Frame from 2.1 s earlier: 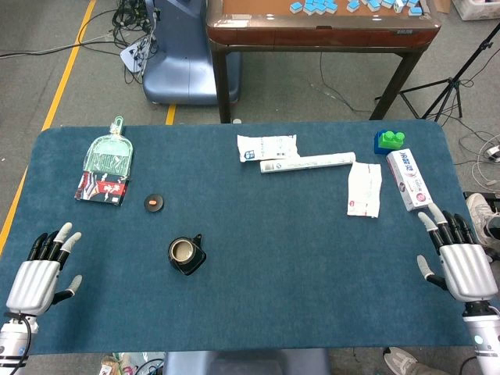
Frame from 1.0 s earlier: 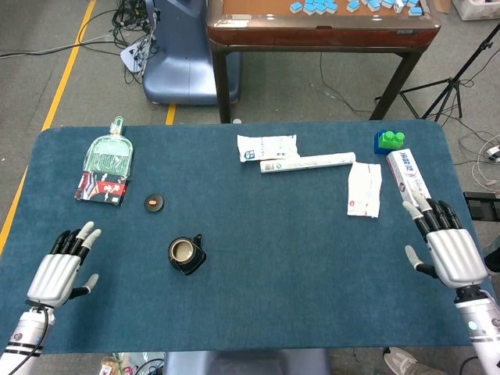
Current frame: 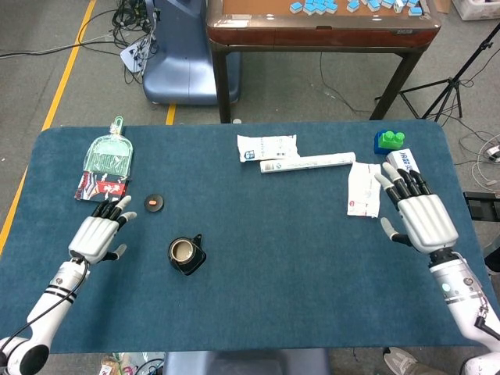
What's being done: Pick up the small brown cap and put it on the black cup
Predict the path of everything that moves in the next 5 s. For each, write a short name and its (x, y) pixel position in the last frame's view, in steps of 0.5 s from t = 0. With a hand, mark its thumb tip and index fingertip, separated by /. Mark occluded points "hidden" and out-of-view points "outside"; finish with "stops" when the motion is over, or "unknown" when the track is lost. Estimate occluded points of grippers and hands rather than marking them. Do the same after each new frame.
left robot hand: (125, 246)/(135, 214) (138, 232)/(155, 203) (153, 220)/(166, 193) (159, 210)/(173, 183) (155, 208)/(169, 181) (152, 210)/(165, 183) (150, 212)/(162, 186) (148, 214)/(161, 188) (147, 214)/(159, 189) stops
right robot hand: (383, 219)/(376, 175) (381, 212)/(375, 168) (378, 206)/(371, 163) (377, 202)/(370, 159) (373, 202)/(366, 159) (371, 204)/(364, 161) (367, 206)/(360, 164) stops

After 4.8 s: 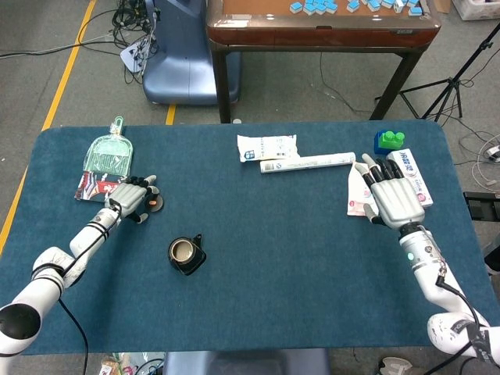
small brown cap: (154, 203) (154, 204) (154, 205) (153, 206) (151, 207) (149, 208) (145, 212) (141, 218) (140, 228) (143, 238) (148, 244)
left robot hand: (146, 215)/(158, 192) (148, 216)/(159, 194) (150, 216)/(160, 195) (150, 216)/(161, 196) (149, 217)/(159, 197) (147, 218)/(157, 198) (143, 223)/(153, 202) (139, 230)/(149, 208) (137, 240)/(147, 216) (140, 250)/(150, 226) (145, 256)/(155, 231)
right robot hand: (366, 205)/(355, 164) (367, 205)/(357, 164) (369, 204)/(360, 164) (371, 205)/(362, 164) (369, 204)/(360, 164) (367, 204)/(358, 164) (364, 205)/(354, 166) (362, 208)/(350, 169) (363, 213)/(350, 173) (367, 217)/(355, 177) (365, 220)/(352, 181)

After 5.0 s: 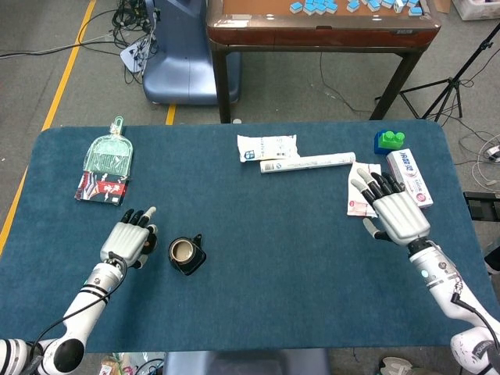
small brown cap: (148, 244) (159, 251) (170, 252) (176, 251) (180, 250) (184, 251) (185, 250) (182, 250) stops
left robot hand: (145, 256)/(155, 231) (156, 263)/(166, 238) (166, 264)/(176, 238) (171, 263)/(181, 237) (176, 263)/(186, 237) (181, 263)/(192, 237) (183, 262)/(194, 235) (179, 260)/(190, 233) (172, 263)/(185, 232) (160, 268)/(170, 237) (154, 273)/(163, 242)
right robot hand: (365, 220)/(352, 181) (369, 221)/(356, 183) (380, 222)/(369, 181) (383, 221)/(372, 182) (385, 221)/(374, 182) (388, 222)/(377, 182) (391, 222)/(381, 182) (389, 221)/(380, 181) (387, 220)/(378, 180) (383, 221)/(372, 181) (380, 224)/(369, 184)

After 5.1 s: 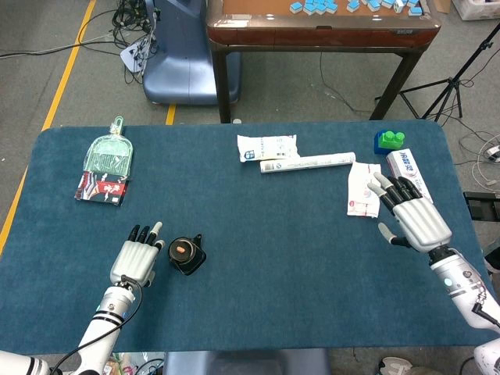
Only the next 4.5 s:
left robot hand: (153, 273)/(162, 243) (156, 276)/(166, 245) (158, 279)/(166, 248) (161, 280)/(169, 251) (162, 280)/(170, 251) (162, 281)/(171, 252) (164, 284)/(172, 254) (161, 284)/(170, 253) (147, 276)/(155, 245) (120, 275)/(125, 242)
right robot hand: (380, 224)/(369, 184) (380, 226)/(369, 186) (381, 227)/(370, 188) (384, 230)/(373, 190) (386, 230)/(375, 189) (388, 233)/(378, 193) (390, 238)/(380, 198) (391, 235)/(380, 195) (391, 234)/(381, 194) (406, 258)/(401, 215)

